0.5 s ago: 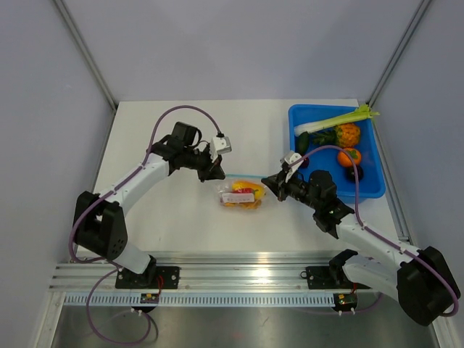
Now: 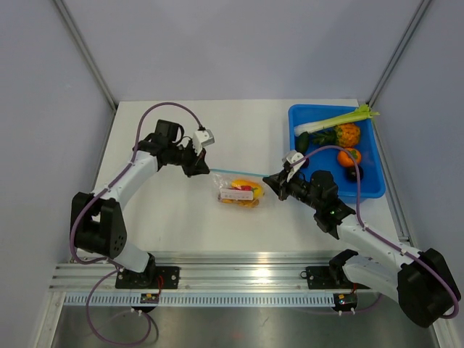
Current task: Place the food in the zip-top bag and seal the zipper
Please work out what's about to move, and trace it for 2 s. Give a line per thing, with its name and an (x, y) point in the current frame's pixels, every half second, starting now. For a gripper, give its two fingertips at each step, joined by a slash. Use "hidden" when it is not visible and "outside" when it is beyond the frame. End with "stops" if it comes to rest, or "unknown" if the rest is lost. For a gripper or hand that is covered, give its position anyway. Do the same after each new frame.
clear zip-top bag with food: (240, 189) (239, 188) (236, 163) (239, 158) (241, 164)
robot's left gripper: (208, 170)/(208, 171) (207, 170)/(207, 170) (205, 133)/(206, 134) (192, 117)/(210, 132) (200, 144)/(222, 155)
robot's right gripper: (265, 177)/(265, 177) (264, 177)/(264, 177) (255, 140)/(260, 135) (260, 141)/(283, 133) (290, 144)/(317, 145)

